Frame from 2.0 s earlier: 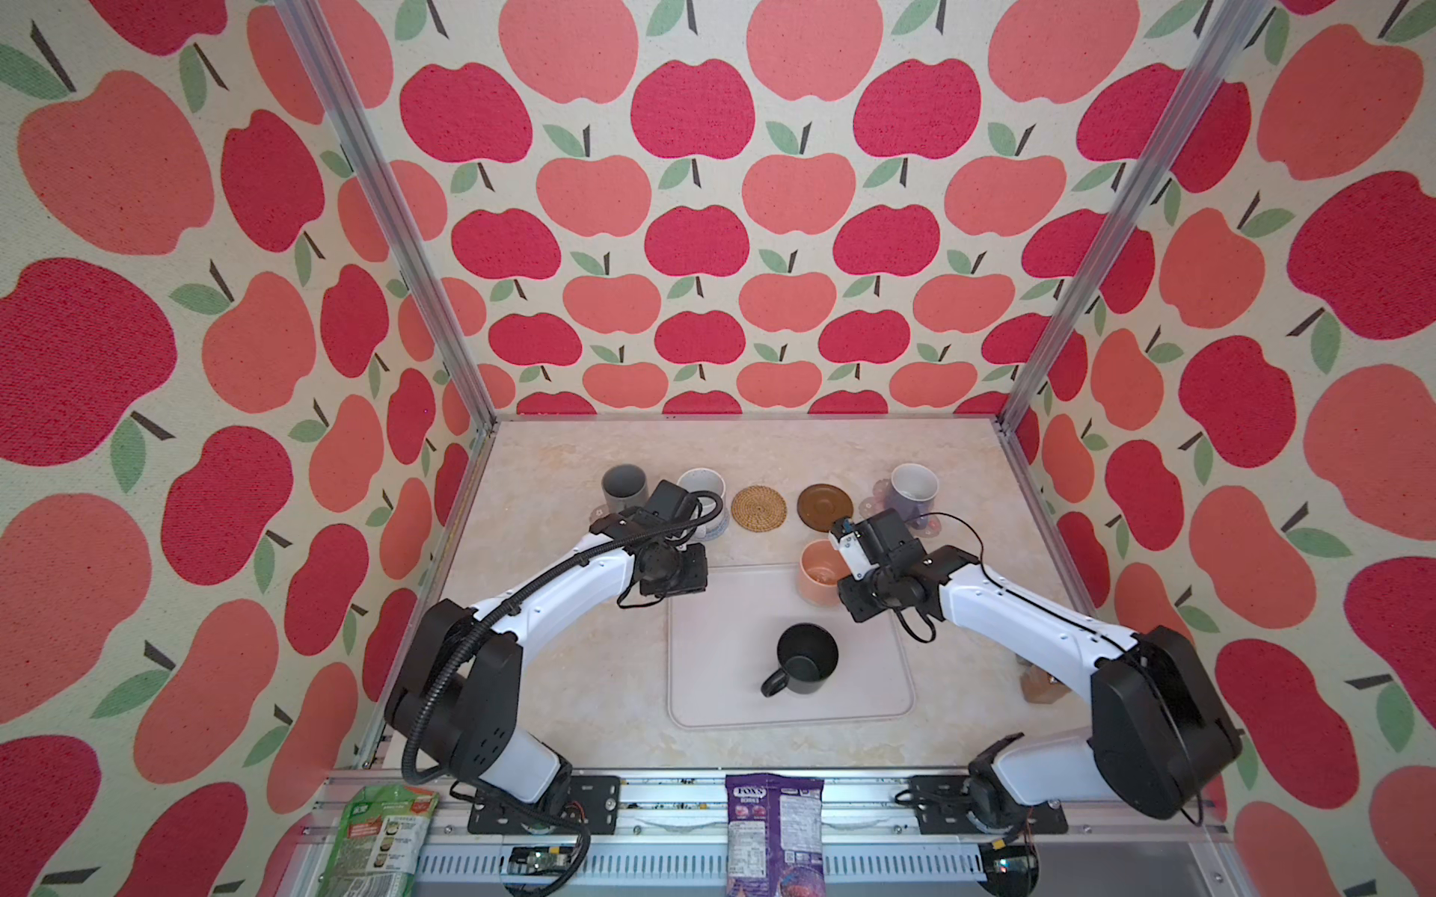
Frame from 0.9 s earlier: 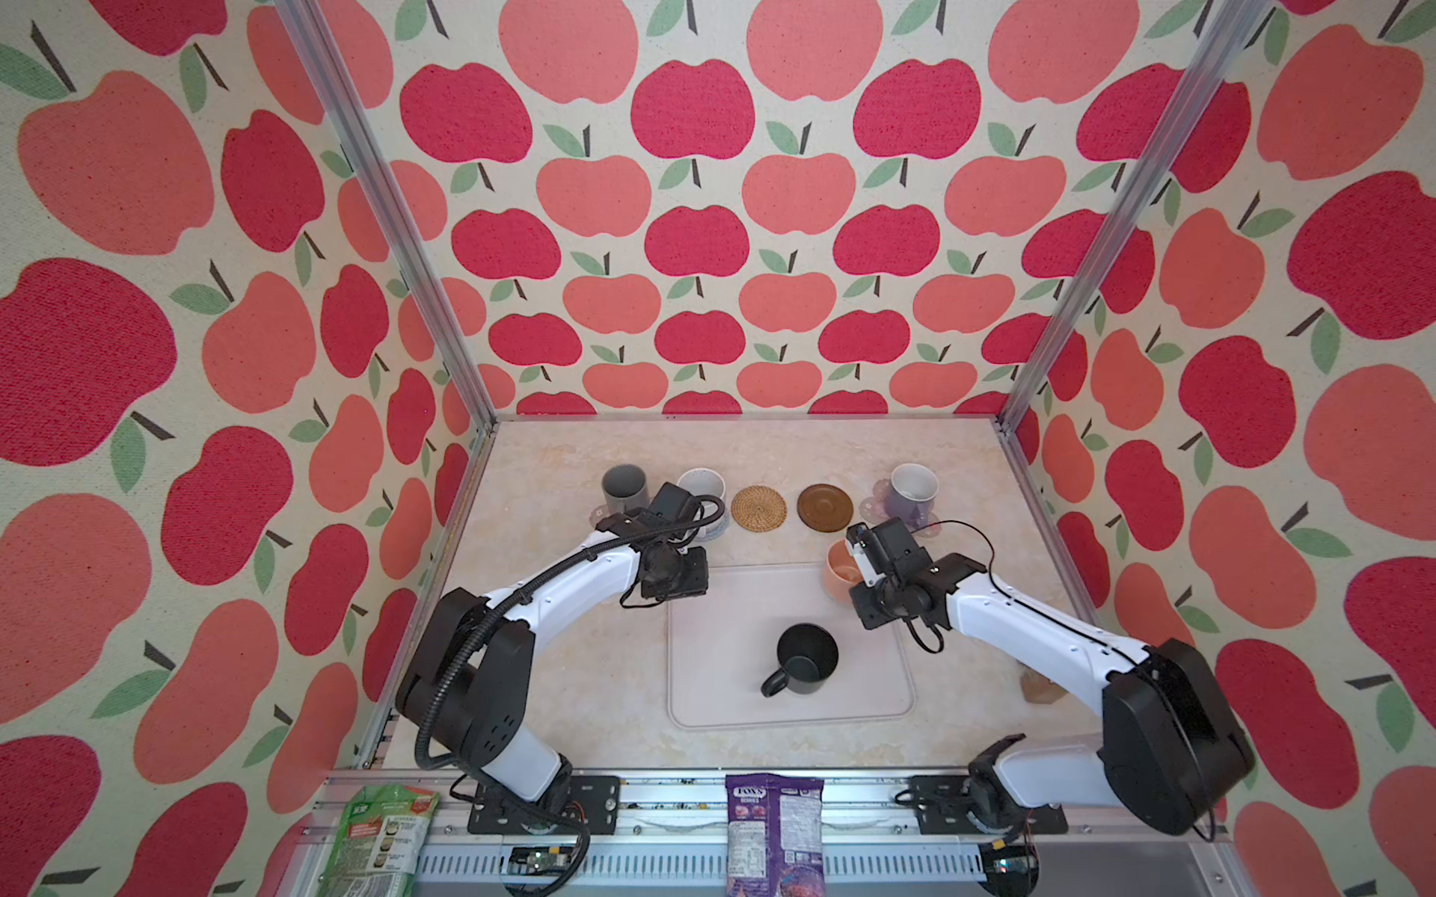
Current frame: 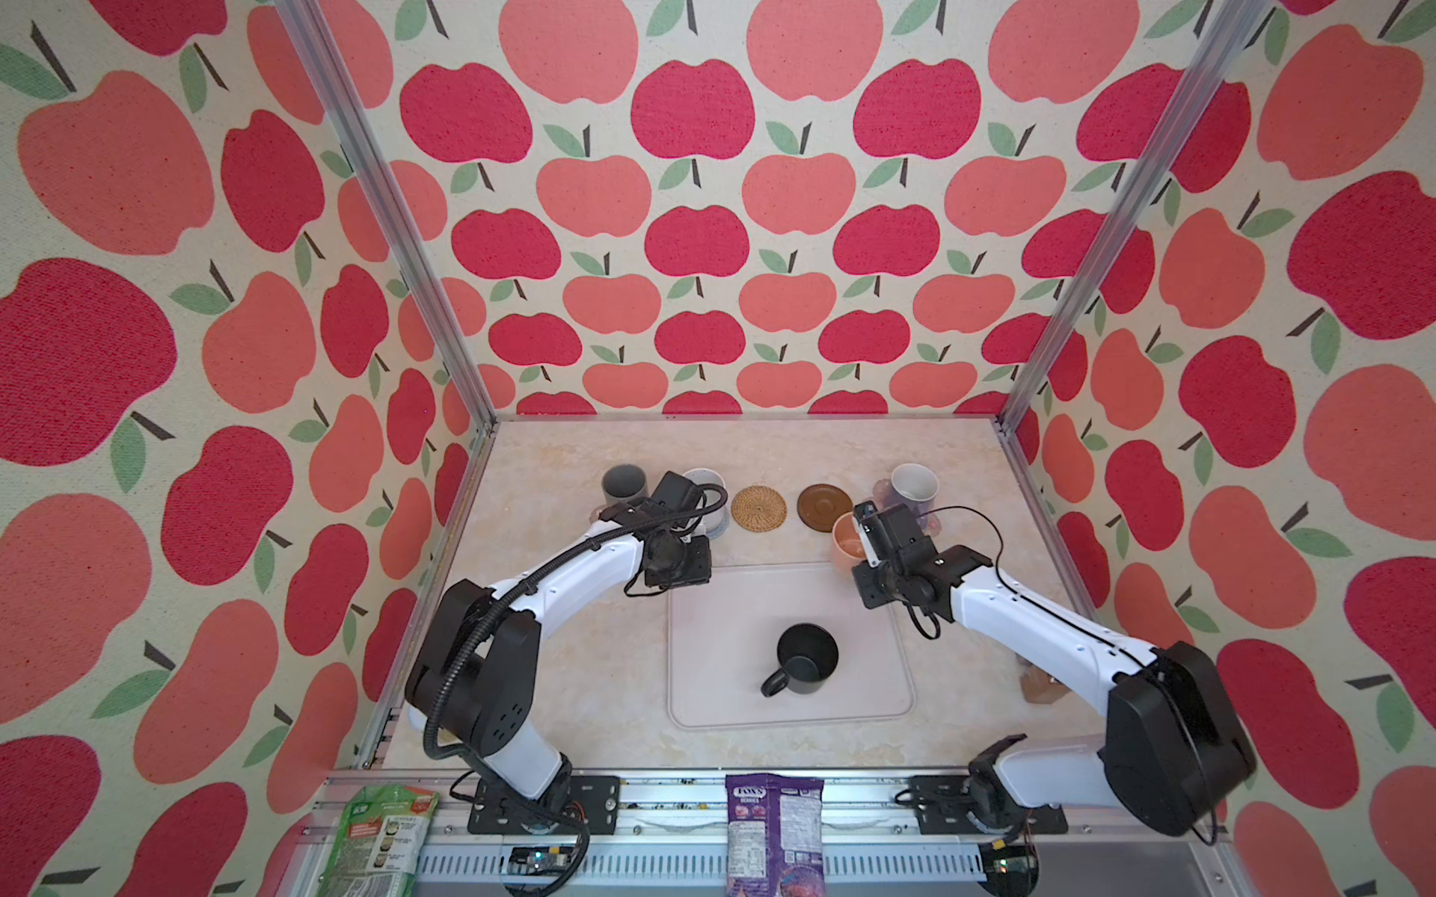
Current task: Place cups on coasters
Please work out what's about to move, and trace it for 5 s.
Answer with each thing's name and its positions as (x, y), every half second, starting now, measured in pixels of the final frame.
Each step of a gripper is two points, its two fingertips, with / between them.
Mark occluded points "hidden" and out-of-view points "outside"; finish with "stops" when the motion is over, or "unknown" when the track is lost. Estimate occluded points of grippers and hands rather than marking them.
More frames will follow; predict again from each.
orange mug: (857, 540) (857, 507) (853, 492) (849, 484) (844, 482) (832, 482) stops
left gripper: (682, 554)/(696, 574) (687, 534)/(700, 554) stops
right gripper: (868, 567)/(875, 563) (864, 531)/(873, 529) (859, 516)/(868, 514) (853, 508)/(862, 506) (849, 505)/(858, 503) (837, 505)/(846, 502) stops

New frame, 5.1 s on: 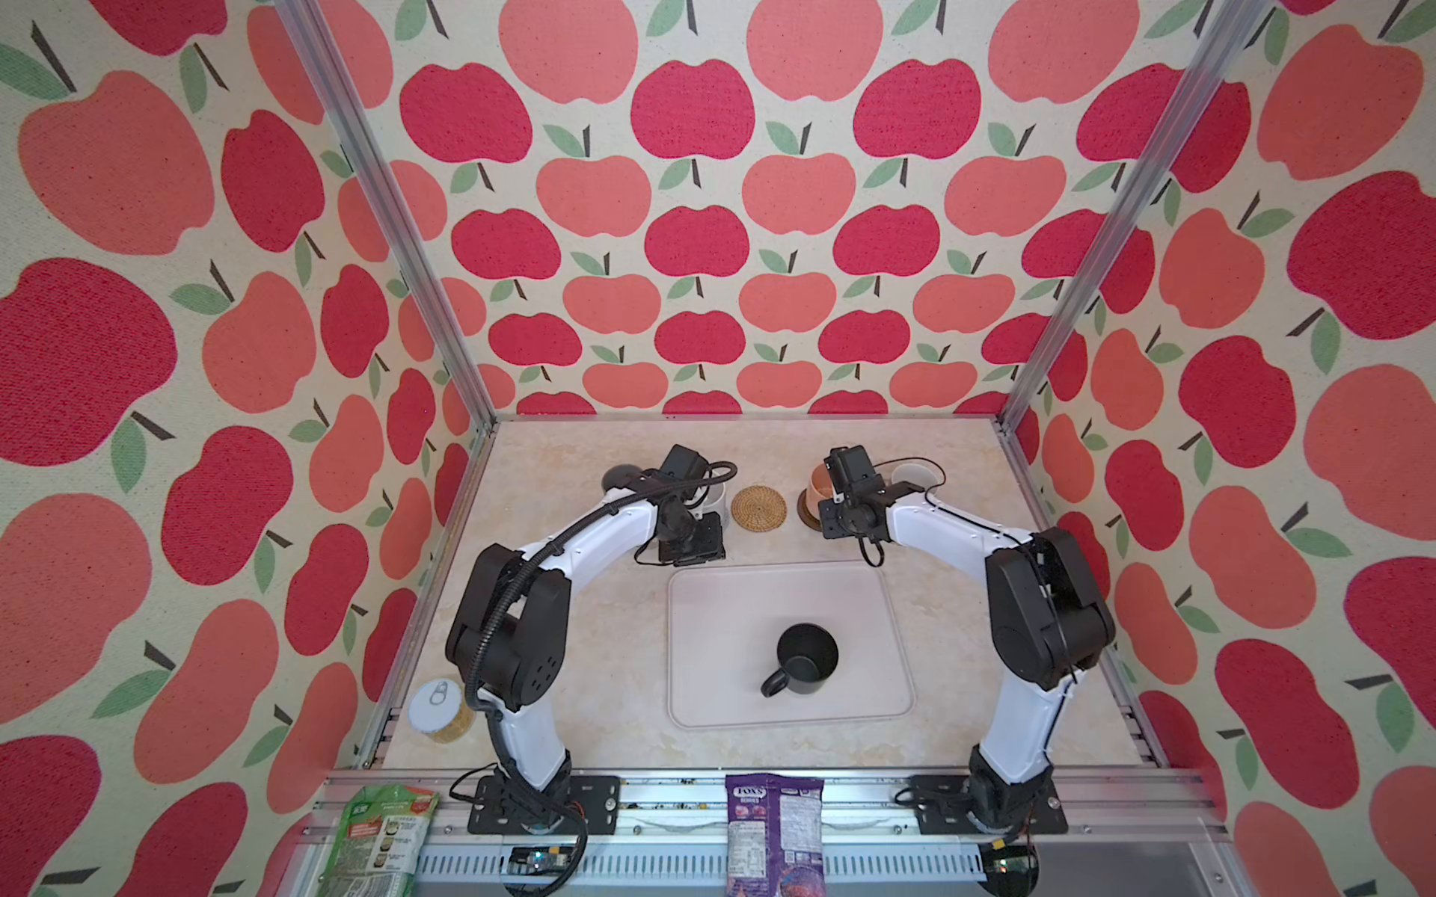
left gripper: (693, 527)/(709, 547) (694, 527)/(710, 547) (696, 527)/(711, 547) (696, 528)/(712, 548) (699, 530)/(714, 550) (701, 534)/(717, 554) (712, 563)/(721, 585) (738, 625)/(728, 651) (770, 662)/(752, 686) (775, 668)/(773, 691) (775, 673)/(784, 690)
right gripper: (837, 514)/(846, 511) (837, 514)/(846, 511) (837, 514)/(846, 511) (835, 514)/(848, 511) (832, 516)/(852, 511) (833, 516)/(858, 511) (846, 526)/(873, 521) (868, 551)/(895, 547) (875, 561)/(902, 557) stops

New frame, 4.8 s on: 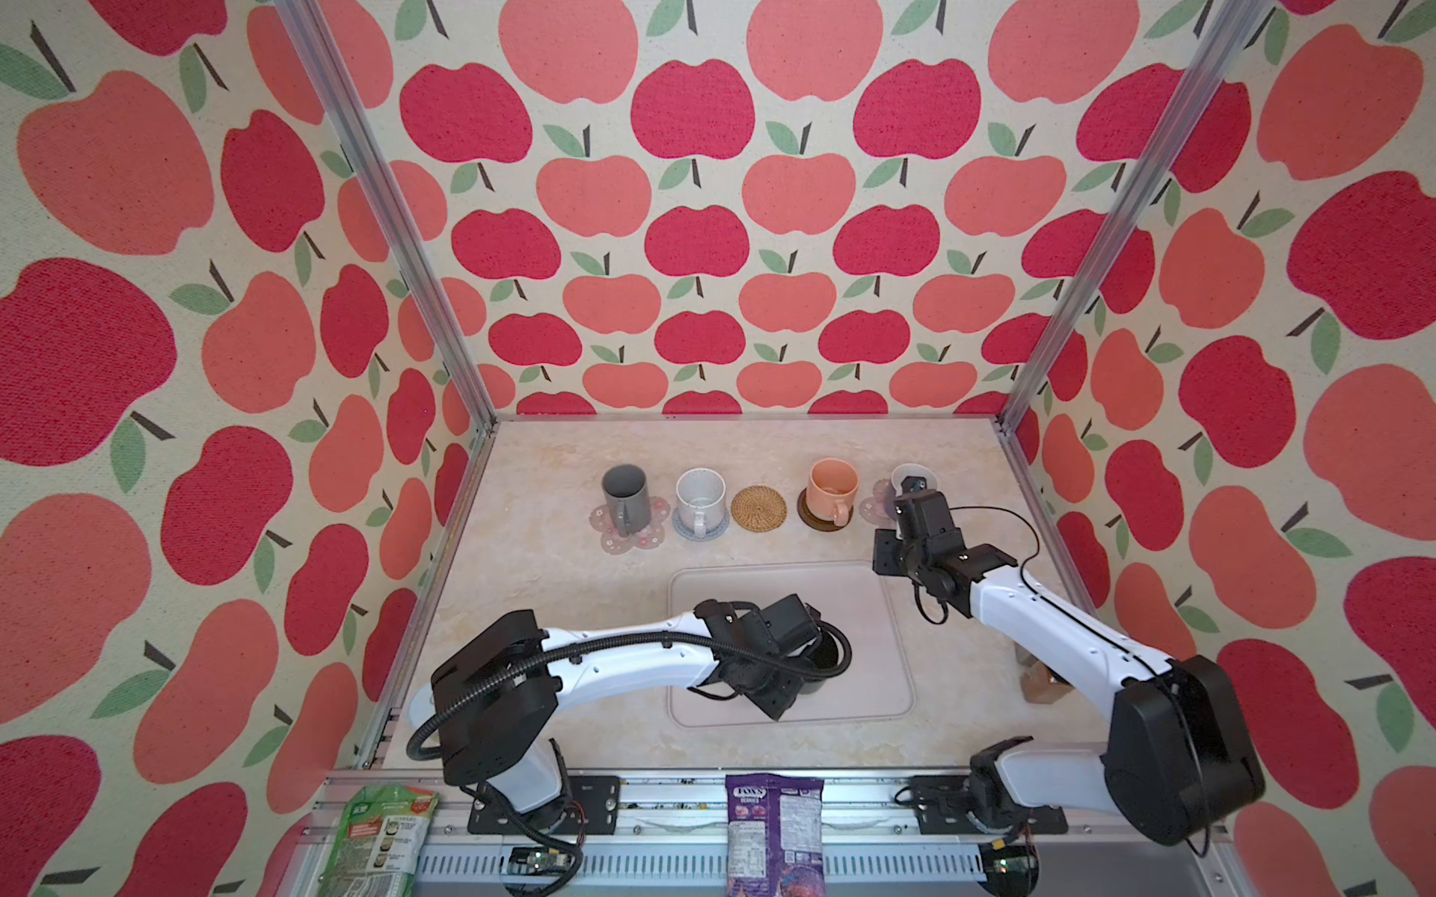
black mug: (803, 659) (802, 658) (801, 657) (800, 648) (796, 626) (792, 603) (788, 587) (794, 605) (796, 626) (796, 621) (795, 609)
left gripper: (776, 671)/(785, 693) (775, 676)/(783, 687) (776, 677)/(783, 684) (776, 669)/(783, 675) (775, 647)/(783, 652) (775, 625)/(783, 628) (774, 609)/(783, 611) (776, 628)/(785, 630) (776, 648)/(785, 653) (776, 644)/(785, 648) (776, 632)/(785, 637)

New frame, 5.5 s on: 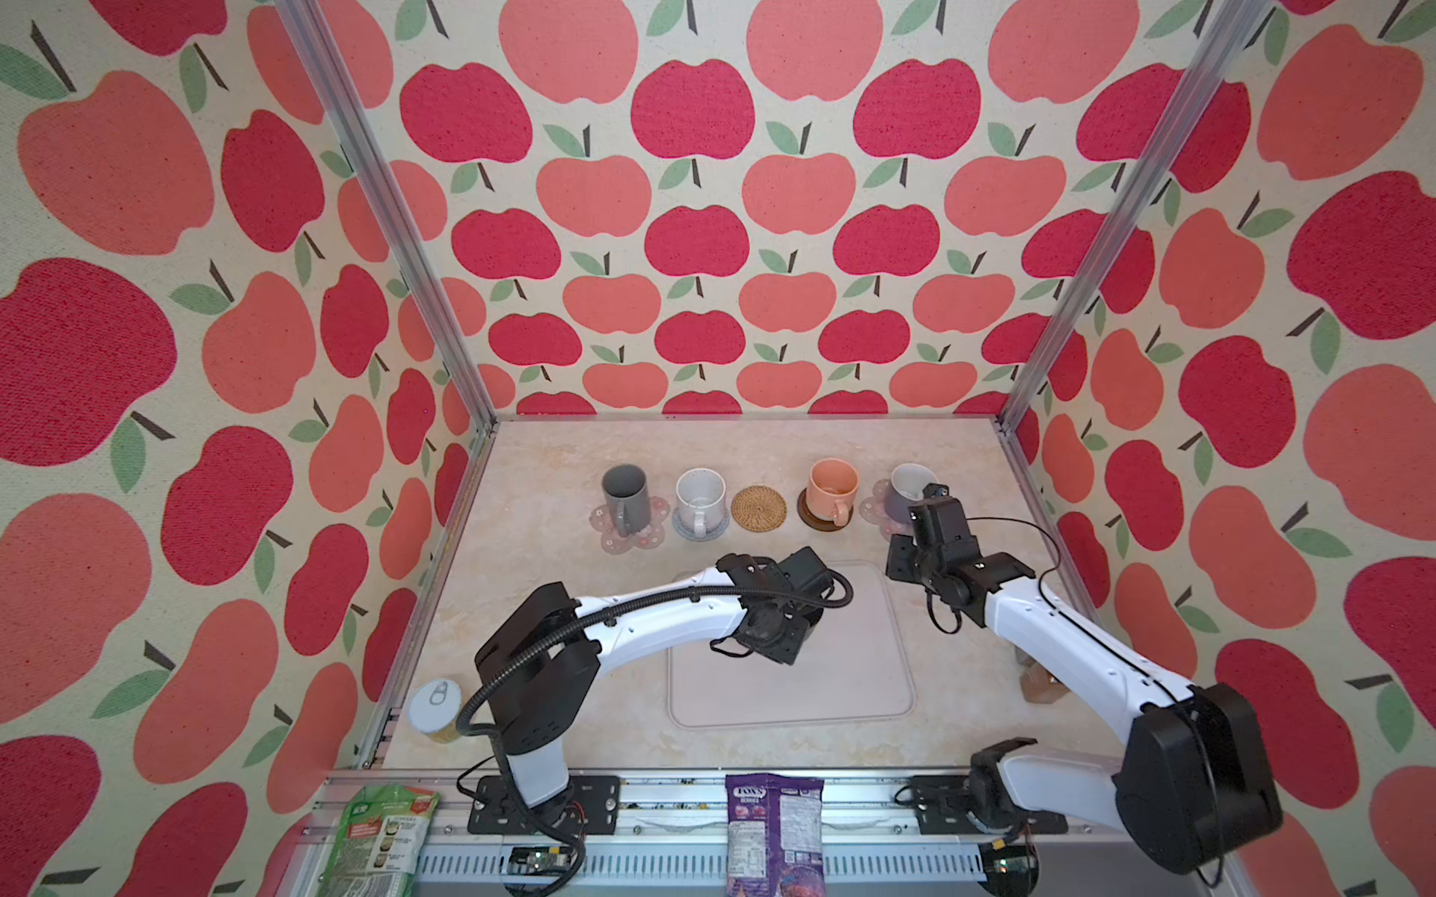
black mug: (794, 597) (797, 599) (797, 601) (794, 603) (788, 603) (770, 585) (768, 547) (767, 521) (766, 505) (765, 488) (765, 483)
left gripper: (776, 621)/(785, 626) (779, 623)/(788, 628) (779, 626)/(788, 628) (779, 626)/(788, 628) (770, 626)/(779, 628) (756, 608)/(765, 610) (759, 569)/(768, 572) (762, 543)/(771, 545) (763, 526)/(772, 527) (765, 508)/(774, 508) (765, 503)/(774, 503)

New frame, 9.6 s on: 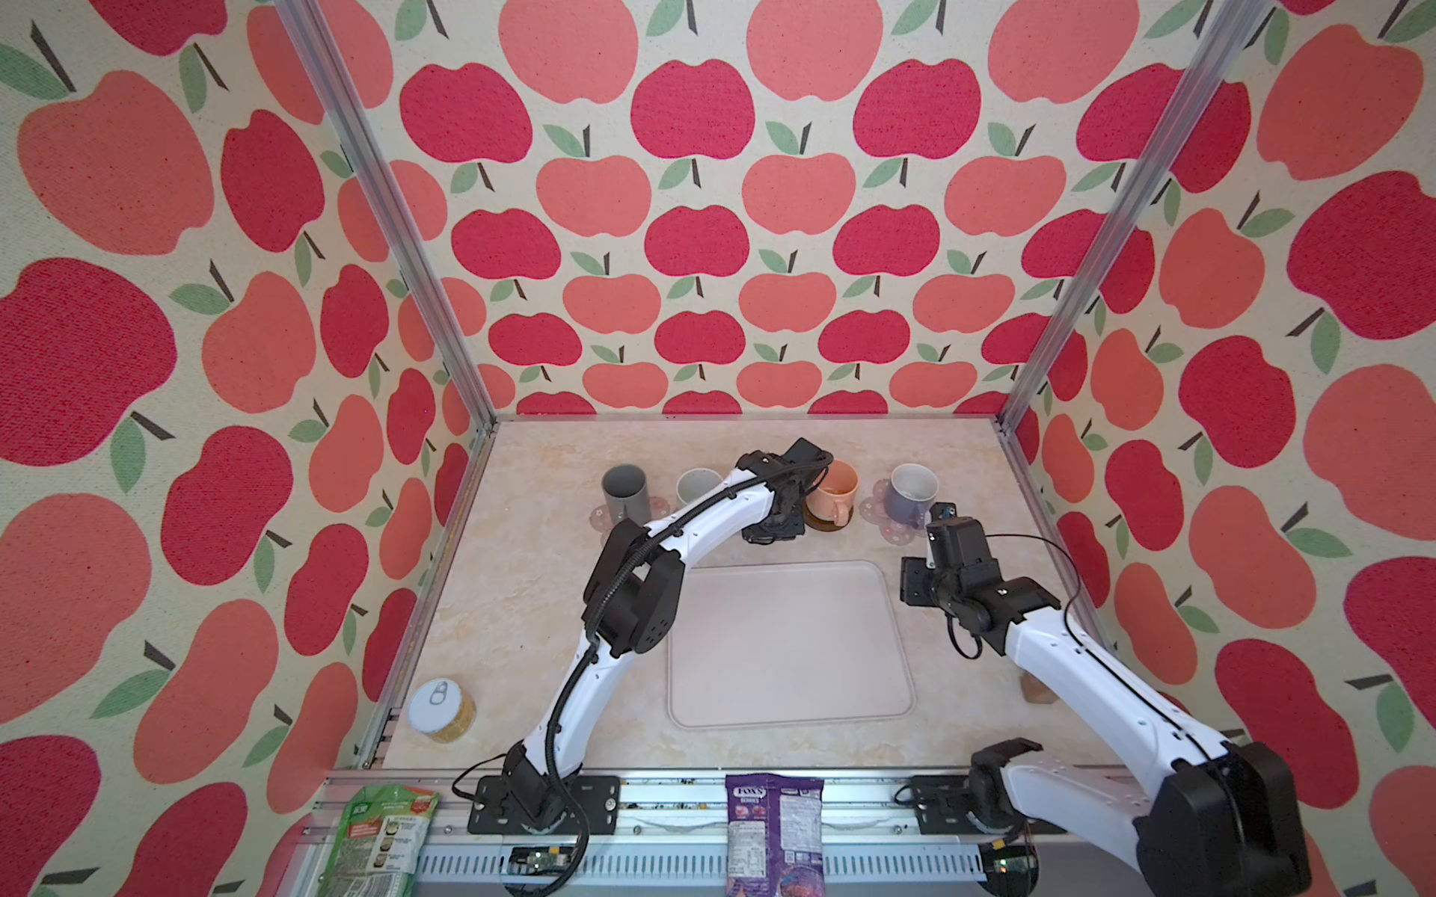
left gripper: (756, 520)/(783, 520) (735, 531)/(762, 531) (651, 540)/(678, 543) (545, 552)/(574, 556) (488, 570)/(525, 568) (476, 573)/(533, 562) (497, 562)/(563, 544) (508, 548)/(571, 534) stops
right gripper: (911, 588)/(938, 588) (915, 584)/(942, 584) (924, 565)/(951, 567) (947, 543)/(974, 545) (937, 541)/(969, 543) (925, 535)/(969, 537) (912, 538)/(971, 540) (913, 532)/(974, 533) (918, 529)/(979, 530) stops

